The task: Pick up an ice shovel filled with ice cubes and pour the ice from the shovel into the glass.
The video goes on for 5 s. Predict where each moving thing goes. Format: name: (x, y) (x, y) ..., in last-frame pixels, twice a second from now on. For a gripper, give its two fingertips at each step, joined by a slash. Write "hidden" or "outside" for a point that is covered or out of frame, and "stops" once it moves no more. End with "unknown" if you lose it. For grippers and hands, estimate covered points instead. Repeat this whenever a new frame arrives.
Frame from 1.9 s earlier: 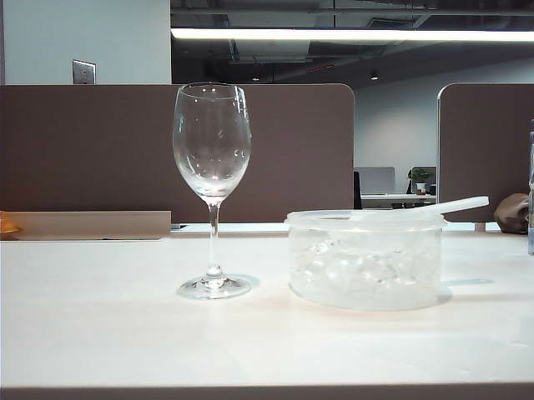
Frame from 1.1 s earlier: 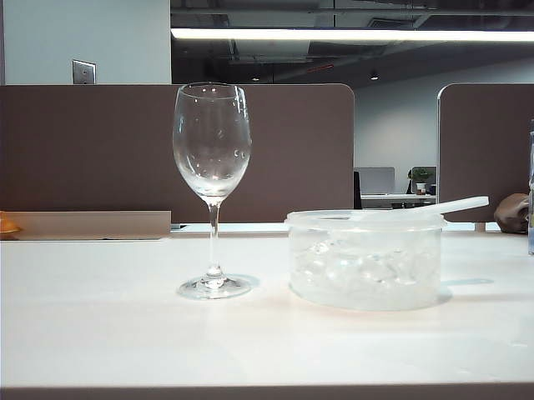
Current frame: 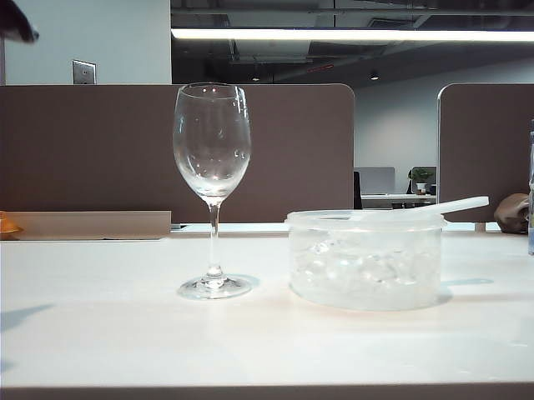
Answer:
robot's left gripper: (39, 43)/(39, 43) outside (49, 5)/(49, 5) (50, 3)/(50, 3) (52, 1)/(52, 1) outside outside stops

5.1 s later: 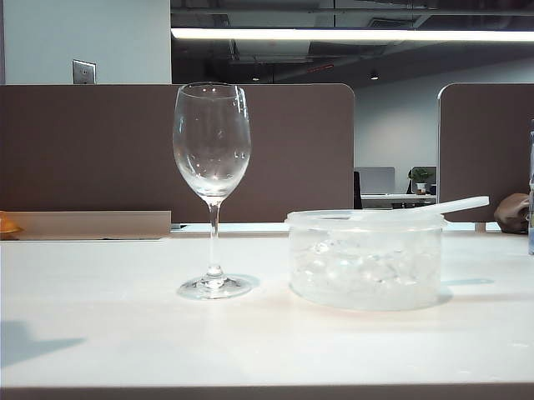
translucent plastic ice shovel: (413, 223) (413, 223) (413, 223) (413, 223) (413, 223) (411, 222) (402, 221) (382, 219) (369, 204) (367, 169) (369, 109)
round clear plastic tub: (365, 259) (365, 259) (365, 259) (365, 259) (365, 259) (365, 259) (365, 259) (352, 260) (343, 261) stops
small batch of ice cubes: (373, 243) (373, 243) (373, 243) (373, 243) (373, 243) (372, 243) (364, 242) (345, 237) (330, 220) (327, 178) (330, 114)
robot's right gripper: outside outside (467, 123)/(482, 138) (476, 171)/(506, 208) (449, 178)/(472, 221) (432, 187)/(445, 215) (434, 198)/(439, 208) (405, 200)/(407, 207) (402, 185)/(403, 191) (406, 153)/(406, 160) (414, 99)/(413, 105)

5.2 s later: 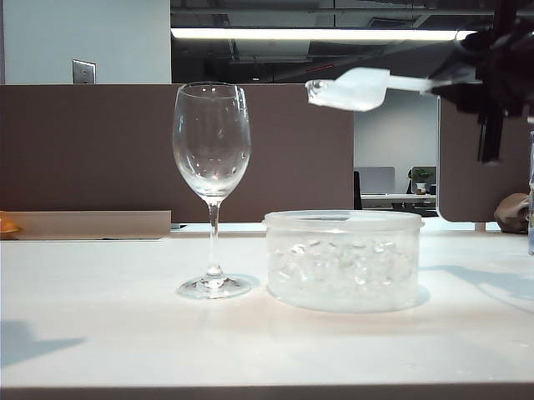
translucent plastic ice shovel: (370, 89) (350, 56) (319, 42) (288, 28) (281, 35) (282, 35) (283, 35) (284, 34) (285, 34) (287, 29) (303, 39)
small batch of ice cubes: (331, 93) (312, 61) (282, 50) (251, 39) (229, 50) (219, 121) (214, 171) stops
robot's right gripper: (413, 82)/(412, 89) (393, 35)/(392, 42) outside/(354, 5) (327, 4)/(327, 11) (315, 12)/(316, 19) (314, 14)/(315, 21) outside/(313, 6) (311, 0)/(313, 7) (311, 0)/(313, 7) outside outside/(326, 2)

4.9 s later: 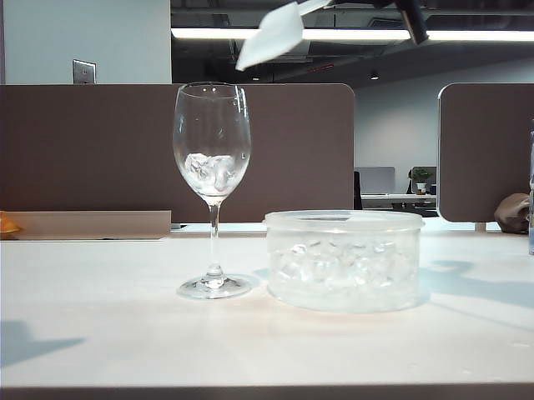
translucent plastic ice shovel: (288, 25) (348, 61) (388, 97) (372, 156) (346, 178) (345, 200) (355, 219) (358, 224) stops
robot's right gripper: outside (350, 12)/(355, 17) (379, 4)/(384, 8) (374, 85)/(378, 90) (351, 116)/(355, 122) (331, 117)/(360, 155) (368, 118)/(419, 152) (462, 54)/(465, 55) outside outside outside

